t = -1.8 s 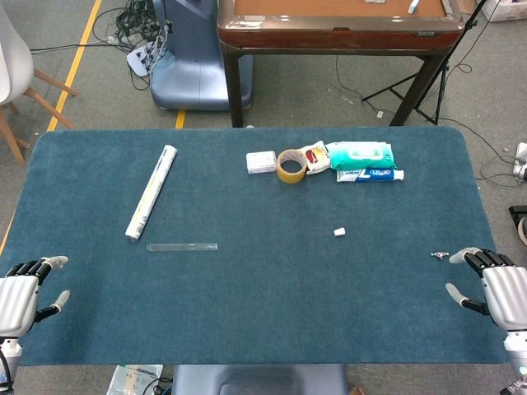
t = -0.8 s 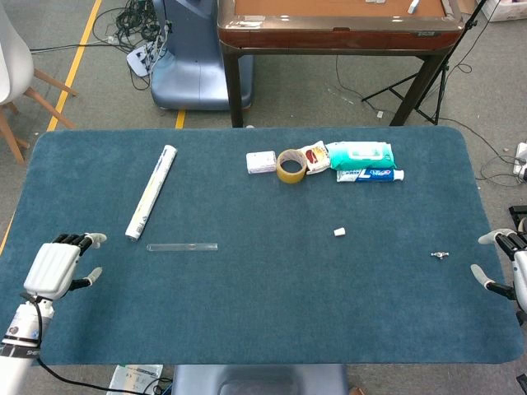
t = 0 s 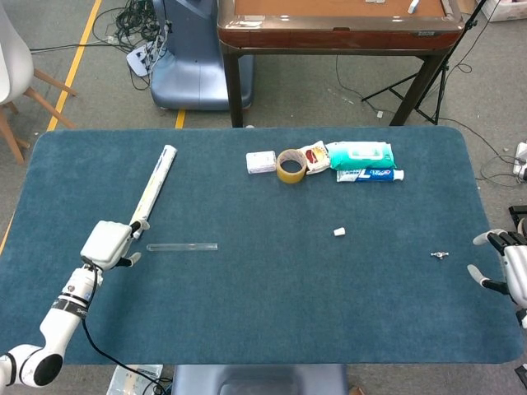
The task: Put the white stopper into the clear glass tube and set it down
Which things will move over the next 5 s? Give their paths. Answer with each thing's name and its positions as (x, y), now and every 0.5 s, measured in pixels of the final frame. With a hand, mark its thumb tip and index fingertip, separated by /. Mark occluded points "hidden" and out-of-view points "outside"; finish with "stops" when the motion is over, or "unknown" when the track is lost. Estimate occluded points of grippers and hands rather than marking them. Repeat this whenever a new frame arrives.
right robot hand: (469, 267)/(474, 242) (429, 248)/(423, 229) (394, 236)/(381, 223) (374, 236)/(360, 226) (363, 237)/(350, 229) (354, 239)/(341, 230) (357, 237)/(341, 225) (363, 232)/(358, 222) (351, 234)/(350, 220) (342, 235)/(341, 220) (338, 237)/(337, 222)

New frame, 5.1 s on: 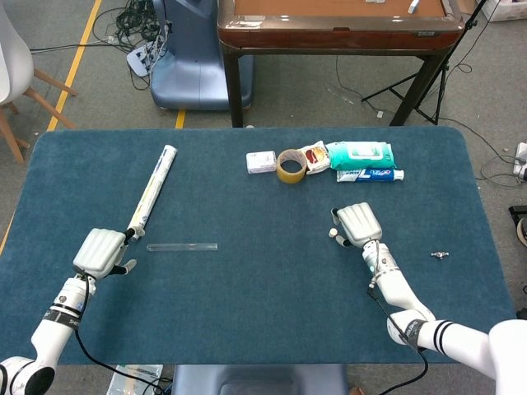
white stopper: (333, 233) (333, 233) (333, 233) (333, 233) (333, 233) (348, 220) (373, 206) (396, 202) (403, 206) (408, 209) (409, 211)
left robot hand: (135, 261)/(143, 234) (134, 261)/(143, 234) (134, 262)/(142, 235) (133, 262)/(141, 235) (132, 262)/(140, 235) (139, 257)/(148, 232) (153, 253)/(163, 228) (170, 252)/(179, 232) (179, 253)/(183, 239) (182, 253)/(185, 242) (183, 250)/(186, 241)
right robot hand: (338, 237)/(337, 223) (336, 238)/(335, 224) (334, 239)/(334, 227) (333, 237)/(333, 228) (333, 237)/(333, 228) (347, 225)/(349, 216) (371, 211)/(374, 202) (395, 207)/(398, 197) (401, 211)/(405, 201) (406, 213)/(410, 204) (408, 215)/(411, 206)

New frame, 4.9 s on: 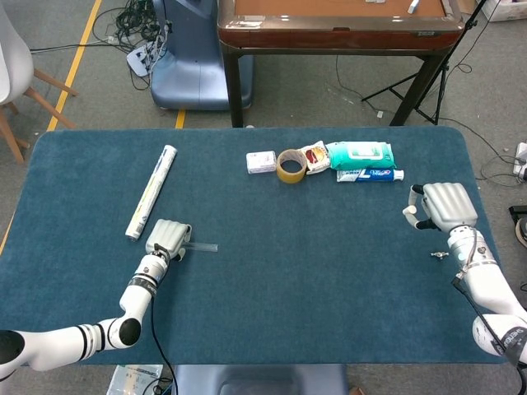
white stopper: (409, 211) (410, 211) (410, 211) (402, 210) (366, 205) (311, 209) (284, 216) (274, 216) (267, 216) (263, 217) (258, 219)
clear glass tube: (183, 245) (181, 247) (179, 246) (181, 240) (191, 237) (208, 237) (219, 233) (224, 232) (228, 231) (229, 231) (224, 231)
left robot hand: (184, 250)/(186, 241) (182, 251)/(185, 242) (180, 251)/(183, 243) (183, 244)/(186, 236) (195, 241)/(198, 231) (214, 242)/(216, 231) (225, 237)/(227, 227) (231, 236)/(232, 226) stops
right robot hand: (408, 215)/(411, 206) (408, 216)/(411, 206) (408, 216)/(412, 207) (400, 214)/(403, 205) (365, 210)/(367, 200) (312, 214)/(312, 204) (284, 221)/(284, 210) (274, 221)/(274, 210) (268, 221)/(268, 210) (263, 223)/(263, 211) (259, 224)/(258, 212)

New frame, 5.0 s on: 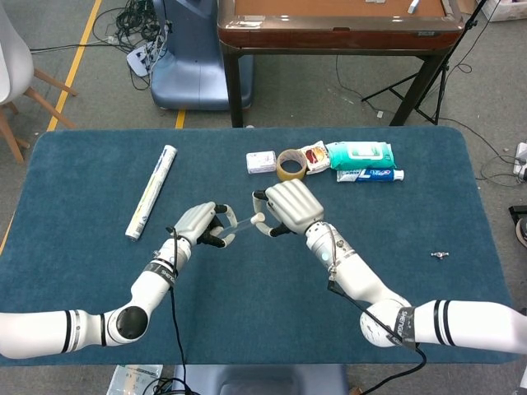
white stopper: (258, 219) (258, 221) (257, 222) (259, 222) (260, 224) (251, 226) (238, 233) (229, 243) (229, 248) (232, 256) (234, 256)
clear glass tube: (224, 231) (225, 234) (224, 234) (225, 234) (225, 232) (214, 230) (200, 232) (192, 237) (194, 241) (198, 249) (199, 249)
left robot hand: (233, 235)/(235, 225) (234, 238)/(235, 229) (234, 239)/(235, 230) (234, 238)/(235, 229) (232, 237)/(233, 228) (220, 236)/(221, 226) (206, 238)/(207, 228) (196, 243)/(198, 233) (196, 247)/(198, 238) (199, 254)/(202, 245) (203, 255)/(209, 232)
right robot hand: (259, 224)/(258, 212) (258, 226)/(257, 215) (258, 228)/(256, 216) (259, 227)/(254, 214) (259, 229)/(252, 208) (275, 219)/(267, 191) (322, 208)/(316, 179) (375, 206)/(371, 175) (392, 209)/(389, 178) (398, 211)/(395, 181) (401, 212)/(399, 182)

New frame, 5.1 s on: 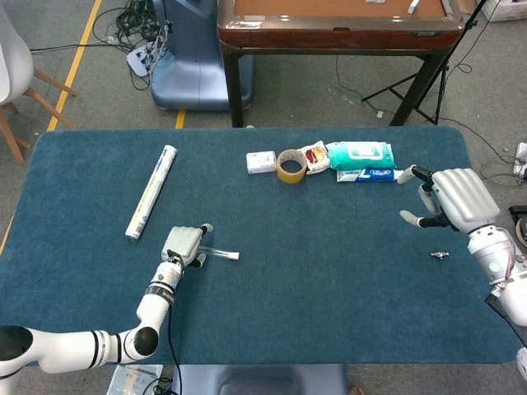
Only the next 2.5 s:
left robot hand: (204, 255)/(211, 229) (170, 236)/(177, 204) (94, 256)/(95, 223) (68, 285)/(68, 253) (61, 296)/(61, 264) (63, 295)/(63, 264)
right robot hand: (402, 212)/(399, 182) (431, 229)/(431, 198) (464, 250)/(468, 212) (476, 268)/(480, 229) (475, 272)/(479, 233) (477, 272)/(482, 233)

